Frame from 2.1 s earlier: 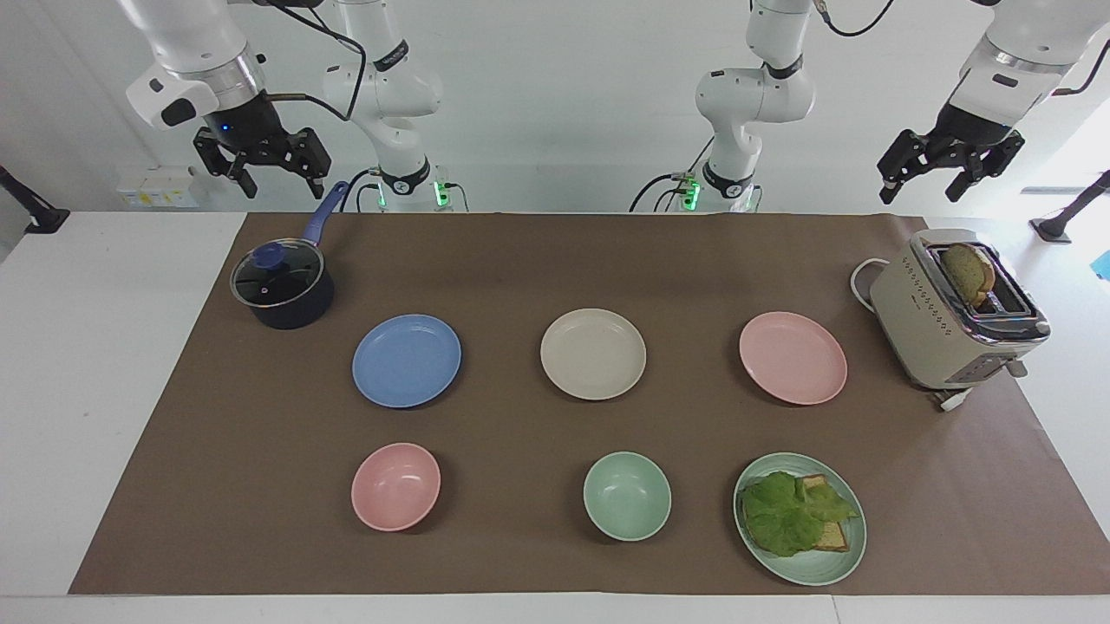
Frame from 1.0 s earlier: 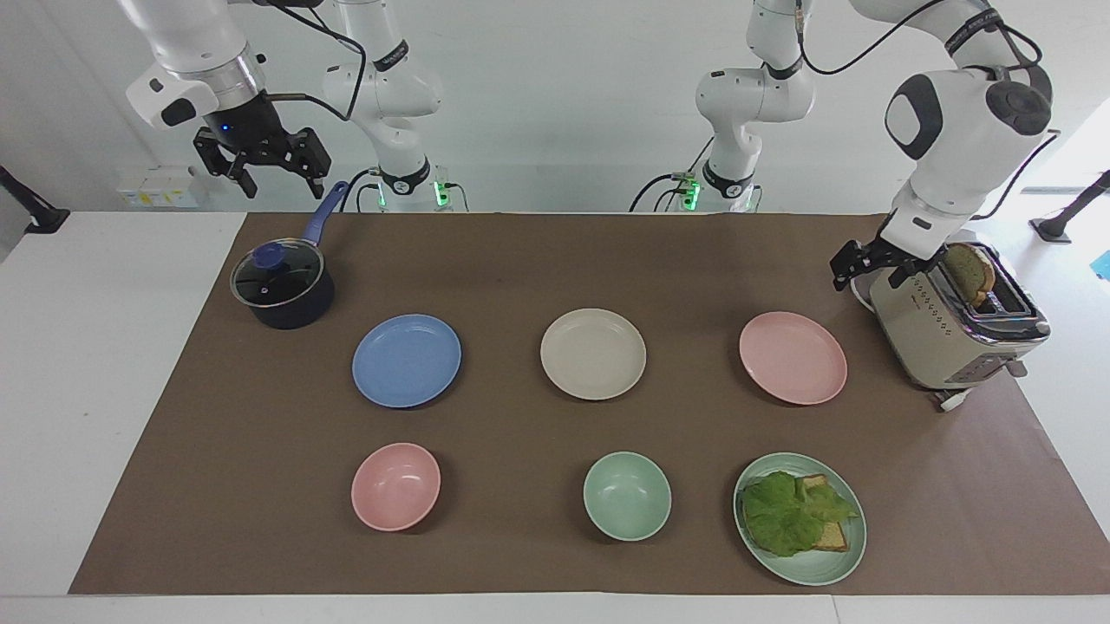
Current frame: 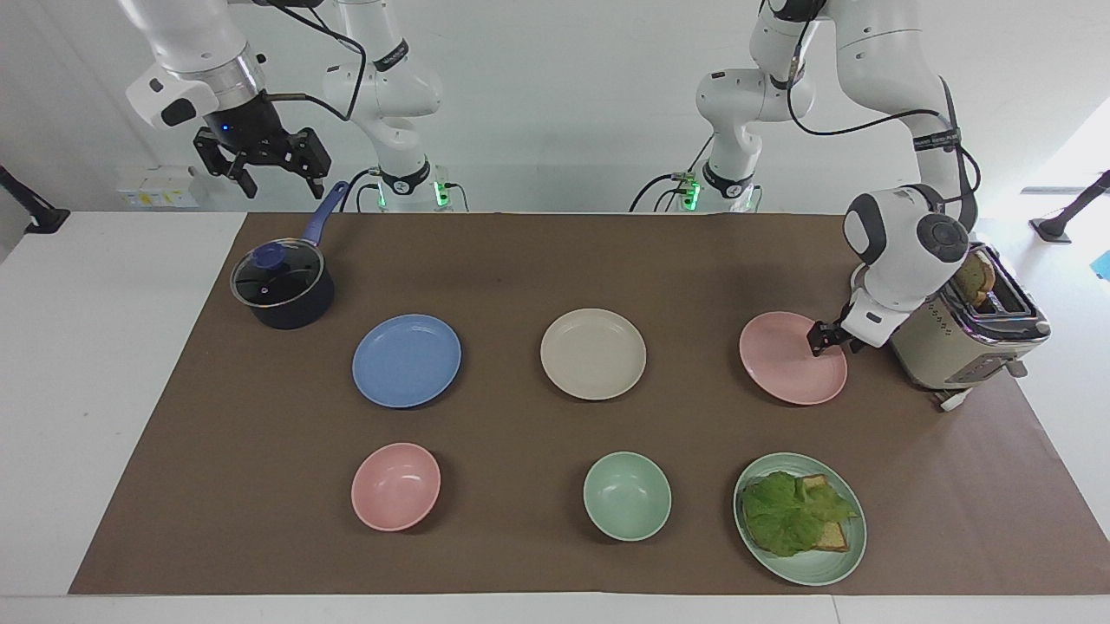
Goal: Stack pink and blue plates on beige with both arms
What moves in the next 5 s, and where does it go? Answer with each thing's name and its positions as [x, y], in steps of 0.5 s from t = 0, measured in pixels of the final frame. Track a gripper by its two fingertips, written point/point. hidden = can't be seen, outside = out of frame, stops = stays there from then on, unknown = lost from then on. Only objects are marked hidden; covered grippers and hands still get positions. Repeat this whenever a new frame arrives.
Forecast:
pink plate: [793, 357] [786, 354] [773, 326] [730, 306] [656, 303] [586, 321] [588, 344] stops
robot's left gripper: [818, 353]/[855, 349] [831, 350]/[835, 349] [825, 318]/[827, 318] [791, 302]/[793, 302] [707, 302]/[709, 302] [634, 317]/[636, 317] [636, 337]/[638, 337] [631, 338]/[644, 338] [655, 316]/[698, 316] [785, 267]/[838, 265] [849, 233]/[905, 232]

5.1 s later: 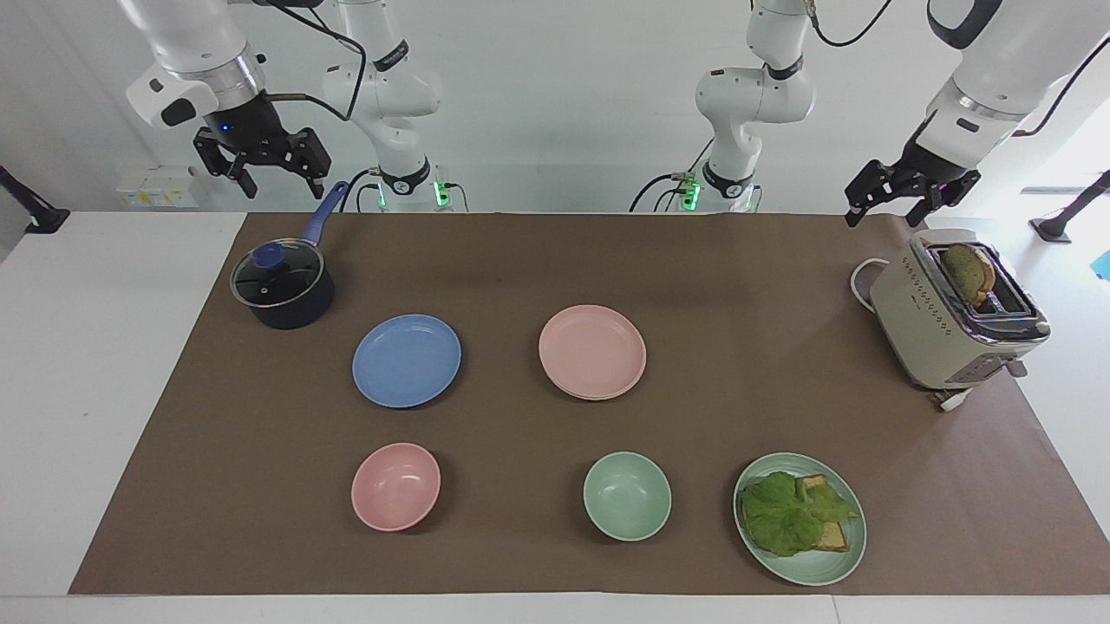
blue plate: [406, 361] [406, 361] [406, 361] [406, 361] [406, 361] [406, 361] [406, 361] [407, 358] [402, 356] [383, 330] [429, 314]
robot's right gripper: [254, 192]/[317, 193] [254, 192]/[317, 193] [254, 192]/[317, 193] [234, 197]/[297, 199] [263, 274]/[320, 276] [321, 347]/[371, 345] [329, 359]/[374, 353] [353, 360]/[361, 359] [354, 360]/[357, 360] [323, 331]/[326, 331] [320, 302]/[323, 302]

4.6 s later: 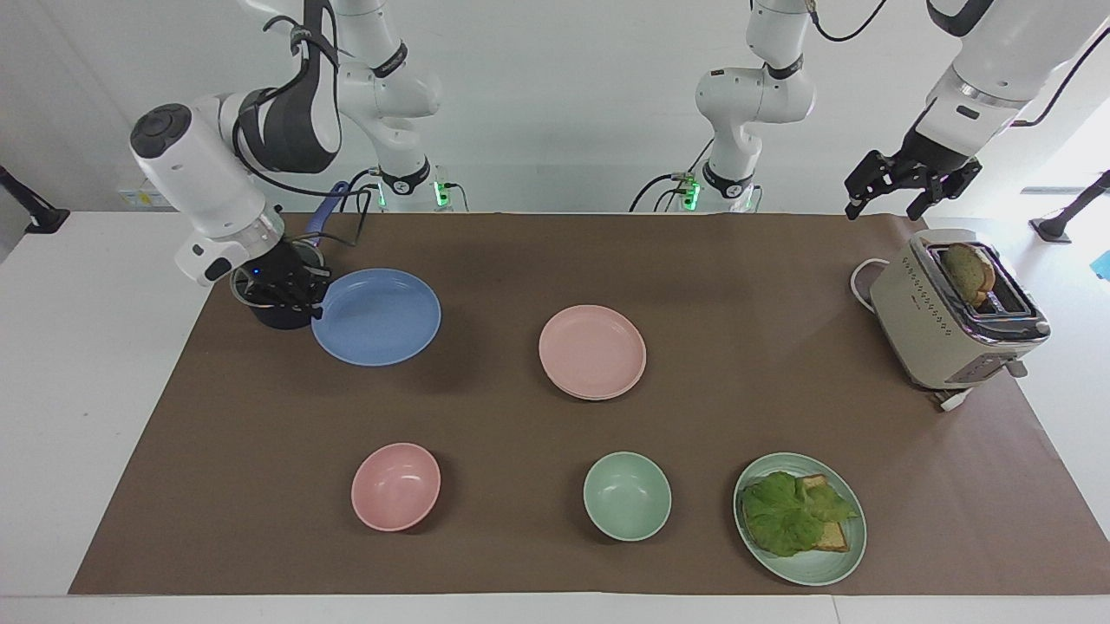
blue plate: [376, 317] [446, 312] [526, 324] [578, 339] [587, 346] stops
robot's right gripper: [315, 316]/[318, 316] [348, 302]/[350, 302] [483, 312]/[485, 312] [525, 327]/[528, 327] [532, 336]/[534, 336] [540, 340]/[542, 340] [531, 340]/[548, 341] [504, 344]/[552, 345] [410, 334]/[463, 334] [321, 292]/[379, 293] [260, 232]/[323, 234]

